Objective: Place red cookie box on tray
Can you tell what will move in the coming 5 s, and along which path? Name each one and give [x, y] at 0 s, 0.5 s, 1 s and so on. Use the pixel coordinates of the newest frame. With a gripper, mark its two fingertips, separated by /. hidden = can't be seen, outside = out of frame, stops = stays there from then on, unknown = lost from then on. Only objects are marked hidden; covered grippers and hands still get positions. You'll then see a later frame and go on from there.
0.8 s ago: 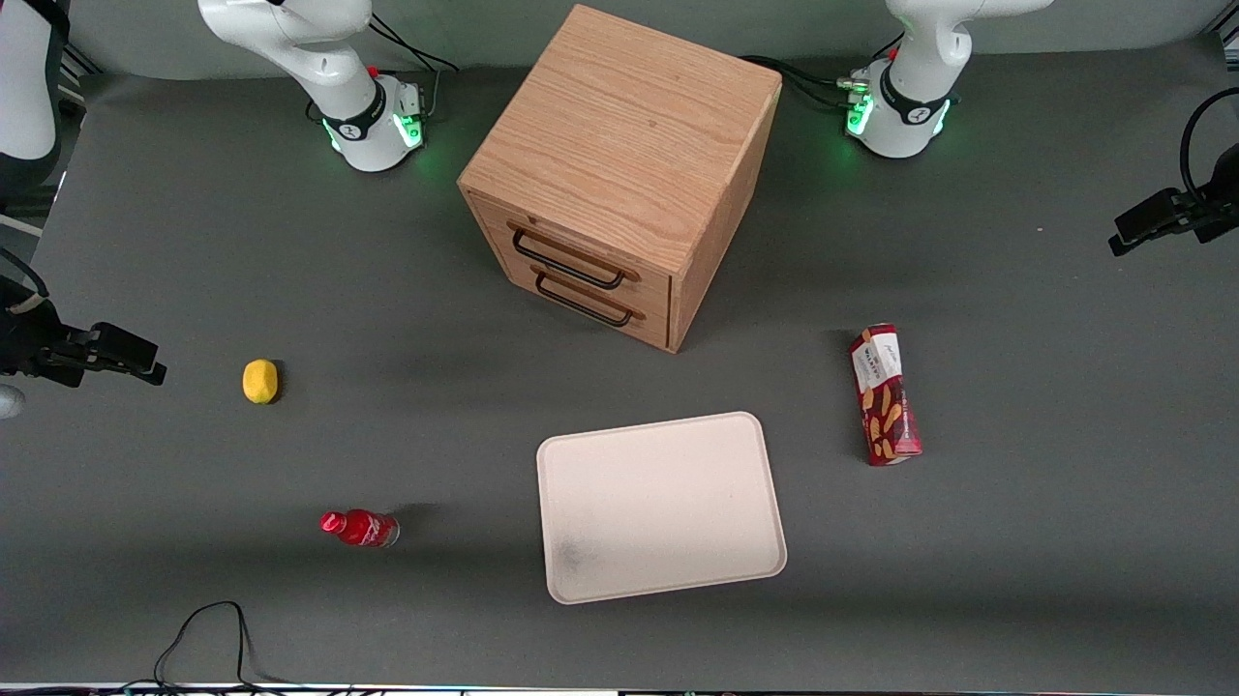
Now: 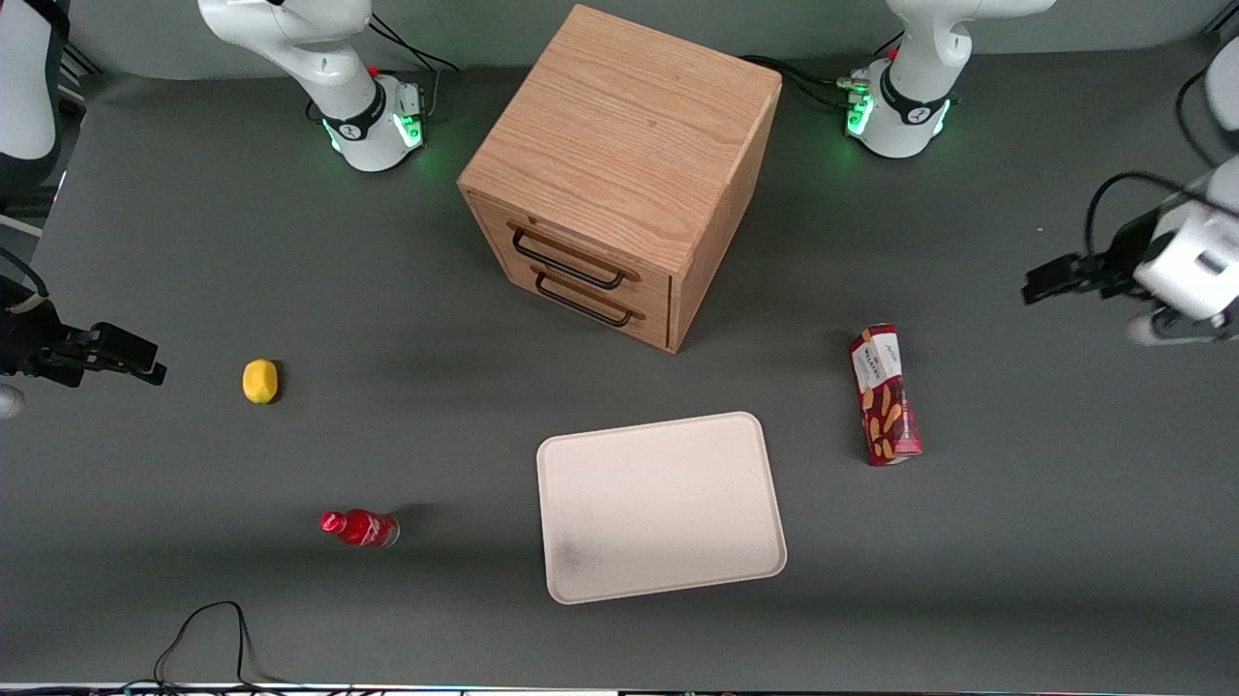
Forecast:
red cookie box: [885, 394] [885, 394] [885, 394] [888, 395] [908, 393] [917, 393] [838, 430] [756, 471] [747, 481] stops
right gripper: [1024, 298]/[1028, 278] [980, 330]/[970, 319] [935, 363]/[912, 361] [903, 389]/[871, 393] [922, 388]/[890, 393] [935, 388]/[898, 394] [856, 426]/[819, 432] [770, 468]/[736, 474] [764, 476]/[722, 483] [822, 437]/[782, 440] [926, 362]/[902, 353]

